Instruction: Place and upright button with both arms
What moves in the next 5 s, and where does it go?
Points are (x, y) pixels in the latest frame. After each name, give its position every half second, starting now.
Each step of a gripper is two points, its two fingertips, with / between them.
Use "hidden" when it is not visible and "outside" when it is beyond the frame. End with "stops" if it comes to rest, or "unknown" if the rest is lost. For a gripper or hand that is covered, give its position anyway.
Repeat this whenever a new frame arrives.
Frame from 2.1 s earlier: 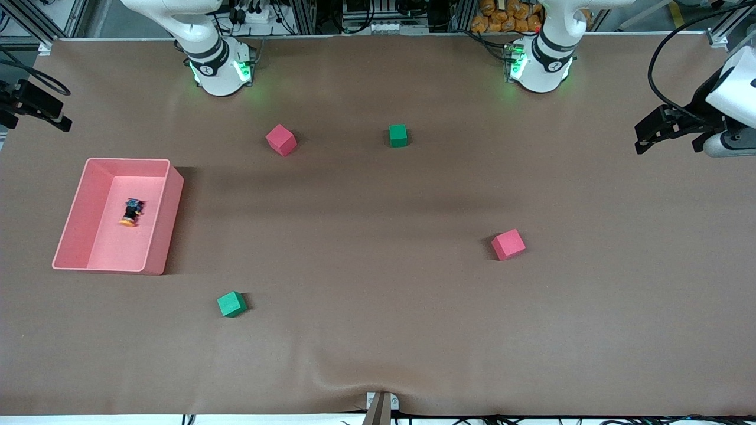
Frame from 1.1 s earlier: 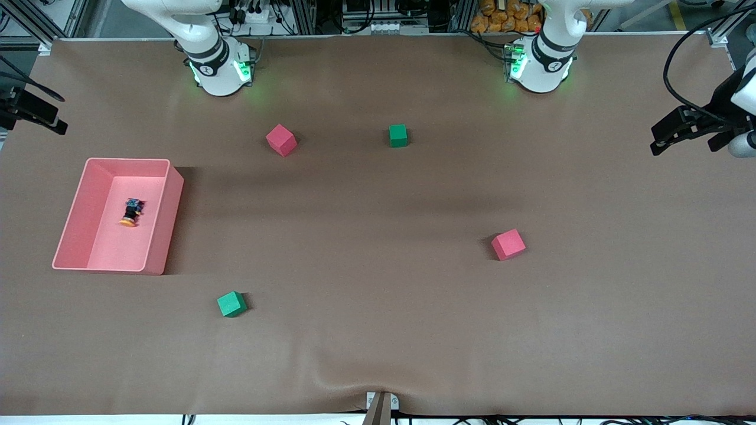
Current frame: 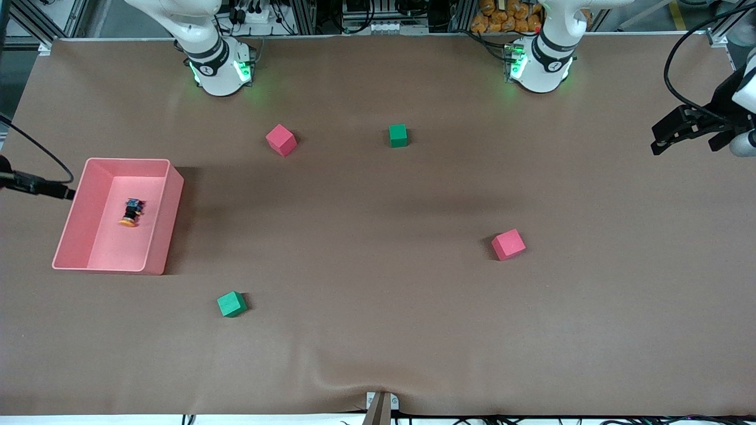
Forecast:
orange-capped push button: (131, 212) (131, 212) (131, 212) (131, 212) (131, 212) (131, 212) (131, 212) (128, 212) (107, 213) (82, 209) (120, 218)
robot's right gripper: (32, 185)/(71, 195) (55, 211)/(91, 219) (88, 219)/(120, 222) (102, 218)/(132, 218) (108, 213)/(137, 213) (113, 212)/(142, 212) (122, 212)/(140, 212) (125, 212)/(137, 212) (107, 216)/(120, 216) (78, 206)/(93, 205) (124, 218)/(139, 213)

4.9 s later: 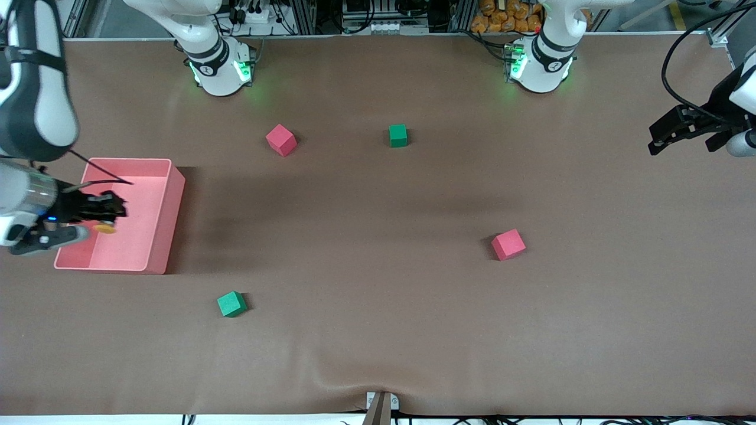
orange-capped push button: (108, 217) (181, 220) hidden hidden hidden hidden hidden hidden (369, 215) stops
robot's right gripper: (110, 217)/(126, 213) (186, 222)/(201, 213) (263, 232)/(277, 223) (342, 229)/(355, 220) (361, 221)/(371, 212) (363, 218)/(373, 209) (362, 225)/(383, 205) (361, 222)/(386, 202) (299, 225)/(334, 207) (200, 241)/(242, 232) (117, 222)/(162, 220)

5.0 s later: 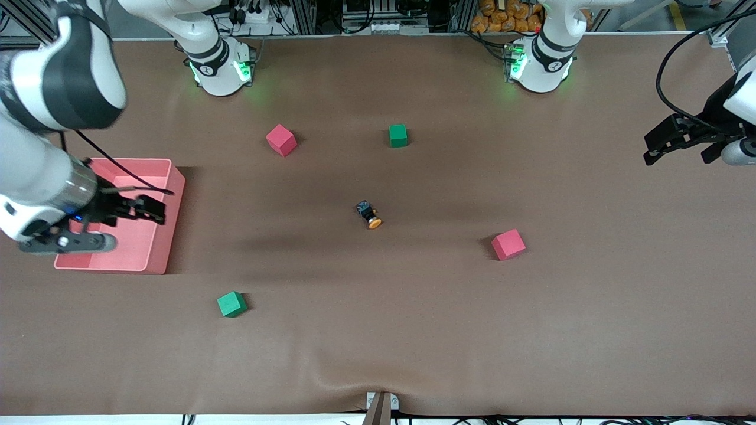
robot's left gripper: (649, 161)/(702, 158) (644, 161)/(697, 159) (633, 163)/(685, 162) (621, 163)/(673, 163) (561, 164)/(607, 169) (468, 187)/(508, 185) (383, 208)/(417, 201) (363, 212)/(393, 202) (353, 214)/(380, 202) stops
robot's right gripper: (117, 222)/(162, 220) (61, 180)/(108, 177) (30, 148)/(80, 145) (39, 145)/(85, 143) (38, 143)/(84, 142) (38, 143)/(84, 142) (29, 146)/(75, 146) (20, 145)/(66, 146) stops

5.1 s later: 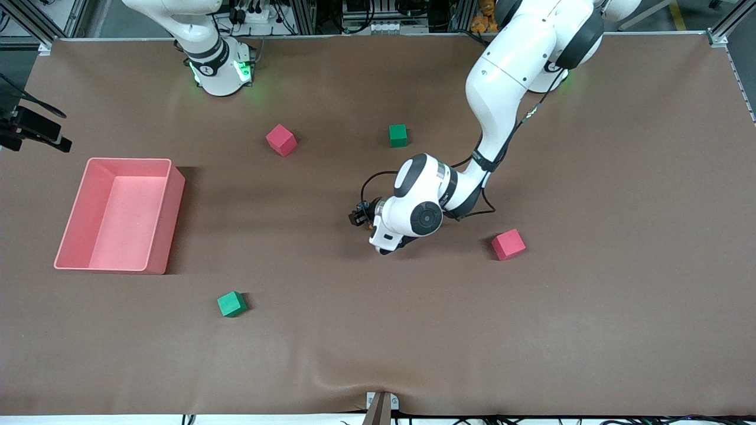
orange-capped push button: (369, 215) (369, 215) (369, 215) (369, 215) (371, 219) (377, 233) hidden (394, 253) (383, 250) (378, 246) (378, 243)
robot's left gripper: (354, 214)/(376, 203) (354, 212)/(374, 202) (354, 211)/(372, 201) (356, 210)/(371, 202) (357, 212)/(368, 206) (365, 229)/(376, 222) (380, 243)/(392, 235) (383, 253)/(396, 246) (377, 255)/(389, 249) (368, 250)/(381, 245) (371, 250)/(384, 245)

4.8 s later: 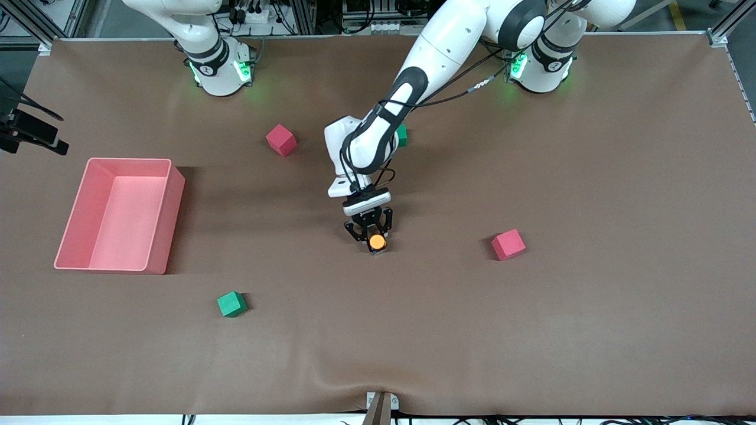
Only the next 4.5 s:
robot's left gripper: (372, 250)/(384, 245) (364, 248)/(388, 239) (347, 221)/(374, 206) (346, 208)/(375, 191) (413, 244)/(448, 224) (516, 249)/(553, 226) (597, 221)/(641, 205) (629, 178)/(677, 166) (643, 150)/(692, 141) (651, 153)/(701, 145)

